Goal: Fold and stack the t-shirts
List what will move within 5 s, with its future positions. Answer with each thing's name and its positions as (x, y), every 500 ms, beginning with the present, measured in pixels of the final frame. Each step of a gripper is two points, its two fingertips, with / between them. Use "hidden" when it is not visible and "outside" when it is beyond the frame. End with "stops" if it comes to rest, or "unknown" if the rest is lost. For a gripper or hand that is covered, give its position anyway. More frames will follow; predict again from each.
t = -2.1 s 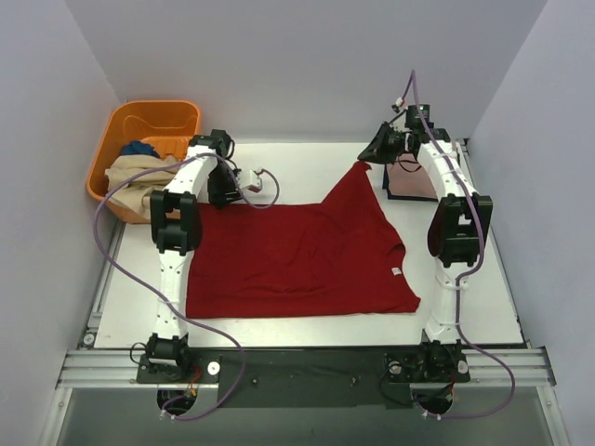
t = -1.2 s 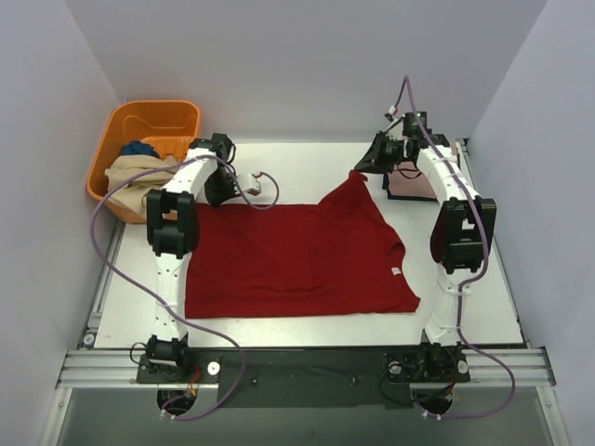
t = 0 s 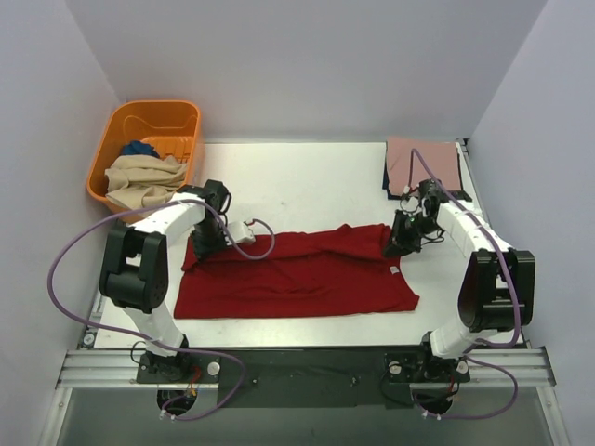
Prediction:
robot's left gripper: (202, 261)/(202, 261) (200, 247)/(200, 247) (213, 234)/(214, 244) (348, 240)/(348, 250) (348, 247)/(348, 254) (348, 249)/(348, 253) (342, 249)/(342, 249) (324, 272)/(324, 272) (319, 279)/(319, 279) (319, 280)/(319, 280) (320, 274)/(320, 274)
robot's right gripper: (381, 255)/(384, 256) (387, 255)/(390, 256) (375, 280)/(378, 281) (375, 284)/(377, 285) (375, 282)/(378, 284) (377, 283)/(379, 284) (378, 282)/(381, 283) (375, 290)/(379, 292) (374, 276)/(389, 284) (369, 281)/(375, 284) (372, 280)/(375, 282)

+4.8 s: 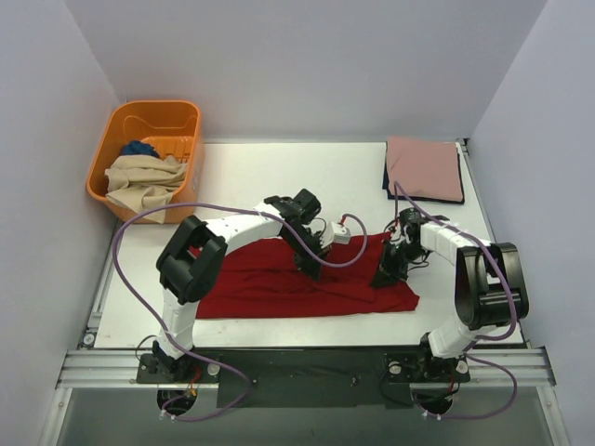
red t-shirt: (296, 276) (296, 276) (296, 276) (296, 276) (296, 276) (296, 276) (295, 276) (291, 266) (294, 259) stops
robot's left gripper: (319, 280)/(319, 280) (318, 261)/(318, 261) (312, 250)/(321, 260) (327, 256)/(327, 256) (316, 264)/(316, 264) (292, 226)/(294, 228) (212, 255)/(214, 256) (208, 301)/(209, 304) (244, 322)/(243, 326) (247, 292)/(248, 299) (217, 313)/(222, 324)
robot's right gripper: (370, 285)/(373, 287) (373, 263)/(376, 264) (372, 256)/(383, 260) (369, 258)/(371, 259) (374, 275)/(376, 276) (391, 270)/(394, 271) (393, 297)/(396, 298) (374, 225)/(377, 225) (353, 187)/(355, 189) (358, 163)/(365, 168) (360, 186)/(370, 195)

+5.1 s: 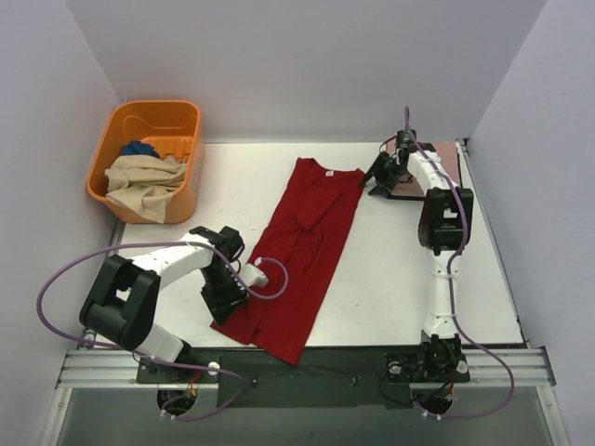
red t-shirt: (297, 257) (308, 237) (311, 230) (311, 230) (311, 230) (313, 232) (323, 244) (323, 244) (323, 223) (323, 211) (323, 208)
robot's left gripper: (217, 315)/(222, 326) (239, 295)/(243, 307) (249, 291)/(253, 304) (261, 275)/(265, 290) (260, 299)/(259, 321) (260, 313)/(253, 336) (279, 320)/(266, 342) (275, 325)/(275, 325) (290, 265)/(290, 265) (286, 216)/(286, 216) (285, 210)/(285, 210)
robot's right gripper: (359, 185)/(368, 193) (352, 162)/(353, 164) (346, 140)/(357, 162) (341, 171)/(370, 183) (341, 308)/(363, 317) (340, 315)/(343, 316) (357, 327)/(366, 331) (362, 334)/(365, 335) (359, 278)/(362, 279) (355, 222)/(357, 224) (358, 218)/(360, 220)

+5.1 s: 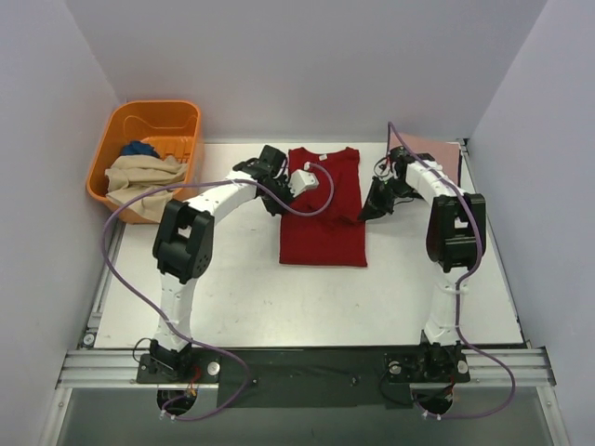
red t-shirt: (323, 208) (323, 208) (325, 207) (326, 205) (326, 204) (326, 205) (325, 206) (324, 216) (306, 277) (298, 283) (299, 269)
robot's left gripper: (284, 212)/(284, 212) (275, 195)/(281, 203) (300, 211)/(300, 212) (290, 208)/(292, 211) (309, 219)/(311, 238) (299, 251)/(299, 269) (296, 254)/(296, 263) (291, 265)/(291, 265) (264, 318)/(264, 318) (259, 276)/(259, 276) (263, 240)/(263, 240)
robot's right gripper: (358, 218)/(362, 220) (375, 200)/(381, 204) (352, 223)/(354, 225) (362, 214)/(365, 216) (368, 213)/(386, 217) (368, 251)/(383, 261) (359, 258)/(367, 265) (362, 274)/(364, 276) (355, 336)/(358, 337) (350, 296)/(354, 298) (343, 241)/(346, 243)

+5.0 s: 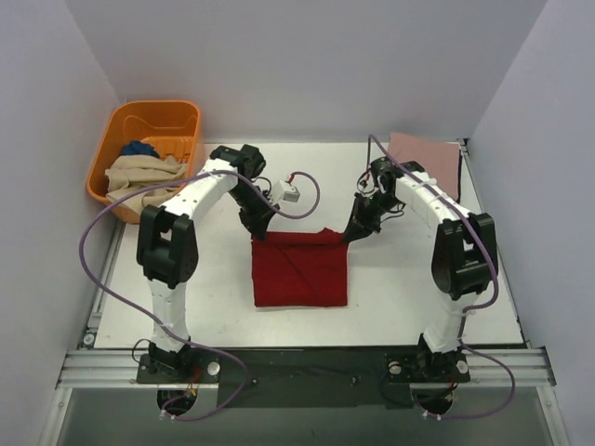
red t-shirt: (299, 269) (299, 261) (299, 261) (300, 261) (299, 259) (297, 248) (299, 250) (300, 250) (304, 254) (311, 264) (310, 267)
robot's left gripper: (263, 239)/(263, 239) (260, 226)/(264, 232) (247, 213)/(254, 216) (247, 274)/(260, 277) (264, 284)/(264, 284) (255, 271)/(255, 271) (251, 276)/(260, 279) (257, 286)/(264, 287) (259, 285)/(259, 285) (261, 295)/(261, 295) (259, 244)/(269, 253)
robot's right gripper: (342, 241)/(345, 242) (338, 221)/(347, 227) (339, 215)/(354, 221) (330, 224)/(342, 227) (332, 223)/(334, 223) (338, 210)/(341, 211) (337, 211)/(355, 219) (335, 275)/(353, 279) (349, 279)/(352, 280) (357, 295)/(363, 299) (357, 251)/(369, 255)

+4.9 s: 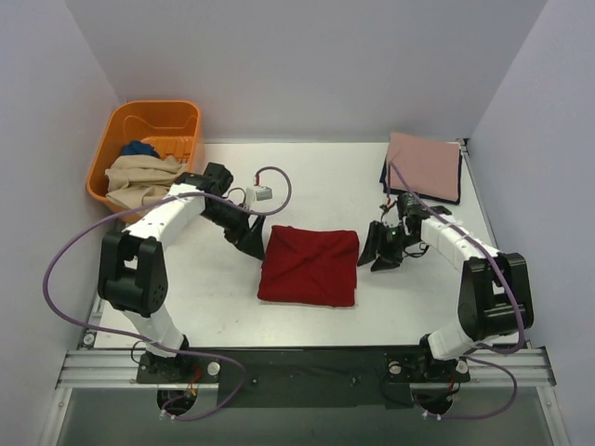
red t-shirt: (310, 267) (310, 267) (309, 260) (307, 255) (307, 254) (308, 253) (306, 252) (304, 248) (305, 241) (306, 236) (307, 235)
robot's left gripper: (256, 250)/(265, 259) (265, 229)/(276, 236) (281, 228)/(281, 228) (273, 223)/(273, 223) (272, 222)/(272, 222) (269, 221)/(269, 221) (271, 221)/(271, 221) (270, 215)/(271, 215) (268, 214)/(268, 214) (266, 212)/(269, 212) (251, 202)/(267, 202)
robot's right gripper: (359, 265)/(371, 269) (345, 240)/(356, 243) (346, 239)/(349, 240) (342, 226)/(354, 231) (341, 260)/(353, 265) (351, 265)/(353, 267) (346, 243)/(357, 249) (344, 219)/(355, 224) (346, 217)/(348, 218) (342, 203)/(349, 208) (354, 189)/(366, 196)

